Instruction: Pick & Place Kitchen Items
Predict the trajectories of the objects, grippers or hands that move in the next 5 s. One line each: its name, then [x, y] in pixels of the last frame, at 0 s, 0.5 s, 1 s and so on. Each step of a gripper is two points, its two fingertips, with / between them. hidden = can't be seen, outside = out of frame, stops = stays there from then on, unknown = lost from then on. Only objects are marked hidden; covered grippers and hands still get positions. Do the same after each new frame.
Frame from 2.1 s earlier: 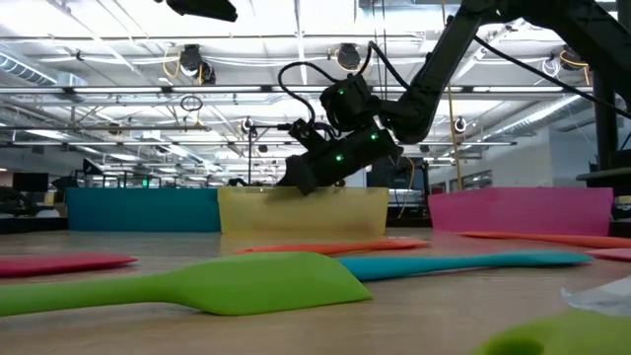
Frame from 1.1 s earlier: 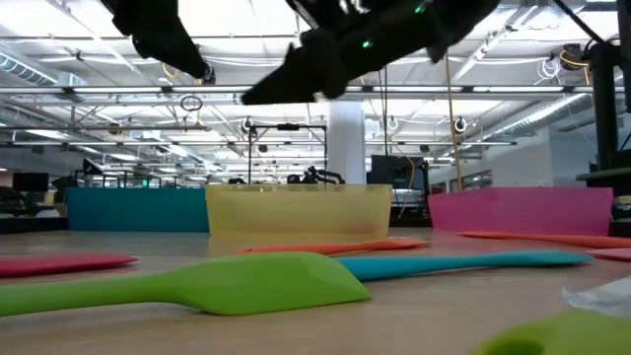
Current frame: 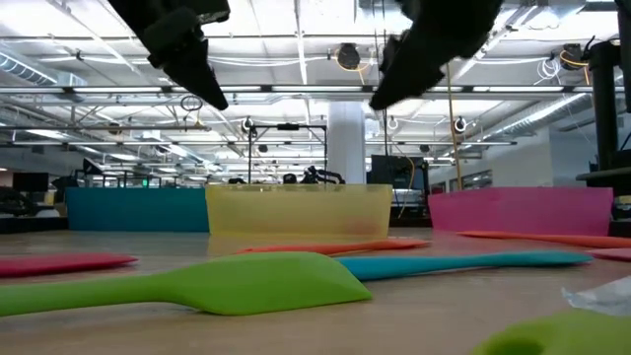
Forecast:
yellow-green silicone spoon: [577, 337] [577, 337] [577, 337] [577, 337] [572, 335] [526, 293] [396, 127] [342, 122] [315, 152] [307, 196] [312, 225]
robot's left gripper: [227, 108]/[228, 107] [232, 111]/[235, 110] [245, 105]/[249, 105] [245, 111]/[250, 112] [242, 116]/[248, 116] stops
robot's right gripper: [376, 90]/[369, 106] [431, 68]/[405, 100] [609, 144]/[569, 182] outside outside [554, 297]/[537, 292] [352, 99]/[350, 101] [322, 118]/[323, 119] [296, 148]/[299, 148] [290, 195]/[291, 194] [285, 188]/[289, 187]

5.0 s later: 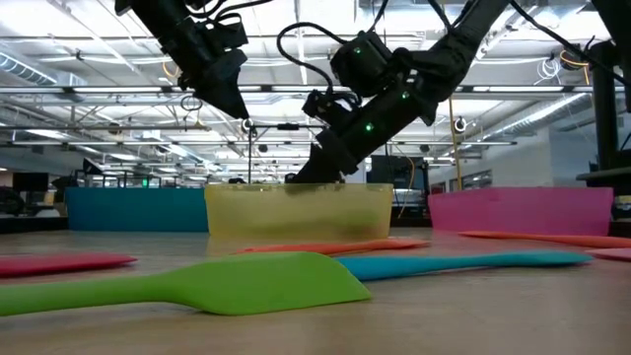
teal silicone spatula: [442, 263] [442, 263] [442, 263] [441, 263] [441, 263] [441, 262] [439, 262] [436, 261] [430, 261] stops
robot's right gripper: [285, 188]/[289, 187] [300, 122]/[300, 125] [357, 114]/[343, 127] [402, 146]/[377, 160] [527, 238]/[491, 240] [538, 266]/[505, 261] [545, 305]/[508, 288] [549, 319]/[512, 302] [495, 278]/[494, 278] [481, 237]/[480, 237] [494, 187]/[473, 192]

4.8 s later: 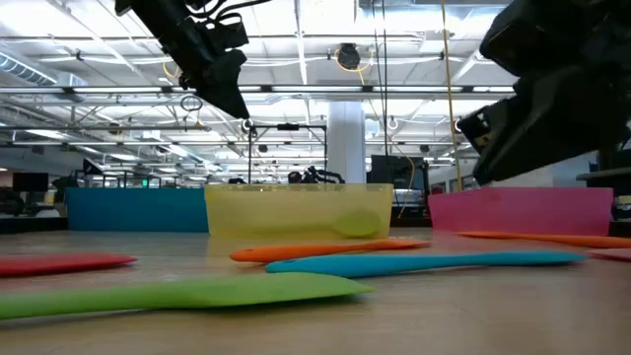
teal silicone spatula: [427, 261] [424, 261] [420, 260] [417, 230] [413, 182] [409, 134] [455, 113] hidden hidden hidden hidden
robot's left gripper: [242, 116]/[248, 116] [242, 116]/[249, 116] [242, 116]/[249, 116] [242, 116]/[249, 116] [242, 116]/[249, 116] [242, 116]/[249, 116] [242, 116]/[249, 115] [242, 116]/[249, 115] [246, 113]/[253, 112] [248, 111]/[255, 110] [247, 104]/[251, 90]
robot's right gripper: [480, 178]/[469, 181] [547, 216]/[509, 218] [553, 278]/[504, 265] [549, 305]/[517, 291] [511, 228]/[508, 227] [471, 132]/[471, 132] [486, 109]/[486, 109] [540, 180]/[541, 179] [530, 192]/[534, 191] [472, 155]/[482, 155] [436, 128]/[440, 131]

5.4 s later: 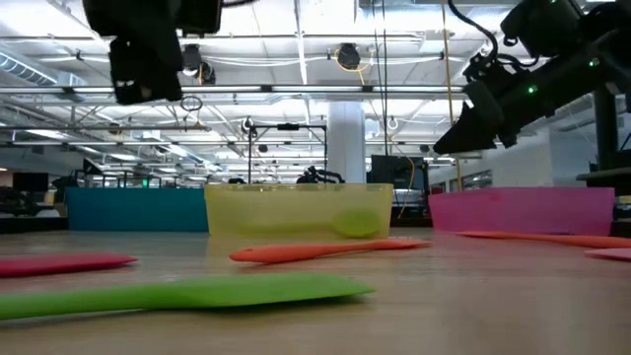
robot's left gripper: [179, 97]/[179, 69] [5, 234]/[12, 215] [73, 257]/[74, 247] [90, 255]/[77, 251] [40, 285]/[22, 286] outside [14, 292]/[12, 293] [105, 221]/[105, 221] [62, 230]/[62, 226] [49, 225]/[49, 204] [44, 290]/[33, 286]
robot's right gripper: [434, 149]/[438, 151] [414, 107]/[417, 108] [412, 97]/[415, 96] [412, 101]/[416, 101] [412, 100]/[415, 99] [412, 100]/[415, 99] [412, 102]/[416, 102] stops

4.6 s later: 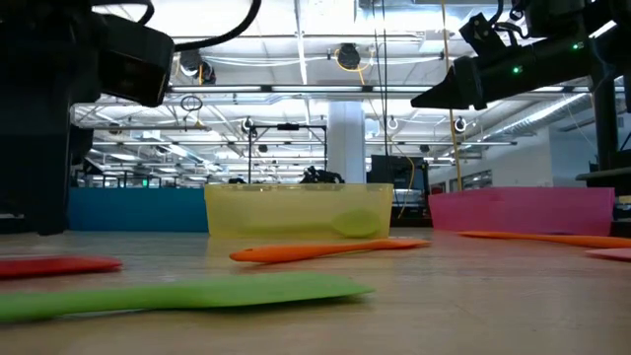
red silicone spatula: [44, 266] [46, 270] [47, 275] [46, 273] [83, 209] [150, 156] [219, 136] [289, 116] [335, 115] [367, 126] [420, 103]
robot's left gripper: [52, 225]/[48, 200] [37, 292]/[28, 287] [25, 313]/outside outside [107, 201]/[106, 200] [277, 102]/[278, 101] [344, 25]/[345, 23] [355, 56]/[355, 56] [351, 65]/[354, 63] [349, 72]/[352, 70] [341, 88]/[351, 82]
robot's right gripper: [413, 105]/[416, 105] [413, 105]/[416, 106] [413, 109]/[417, 109] [413, 109]/[417, 109] [413, 108]/[417, 109] [400, 97]/[398, 101] [378, 62]/[376, 70] [360, 56]/[358, 63] [358, 68]/[357, 69] [374, 96]/[374, 96] [456, 82]/[456, 82]

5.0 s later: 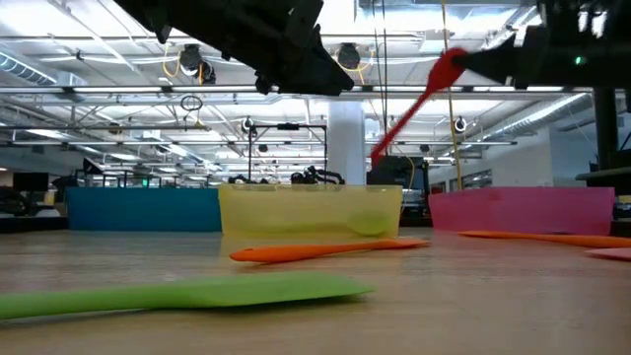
red silicone spatula: [420, 103] [480, 142] [504, 164] [508, 174] [514, 189] [514, 200] stops
robot's left gripper: [341, 88]/[351, 82] [336, 100]/[347, 94] stops
robot's right gripper: [456, 82]/[456, 82] [475, 104]/[476, 103] [506, 123]/[506, 122] [512, 147]/[516, 145] [488, 152]/[497, 148] [474, 151]/[482, 146] [476, 112]/[478, 112] [498, 146]/[498, 146] [511, 178]/[511, 178] [511, 174]/[511, 174] [505, 180]/[505, 180]

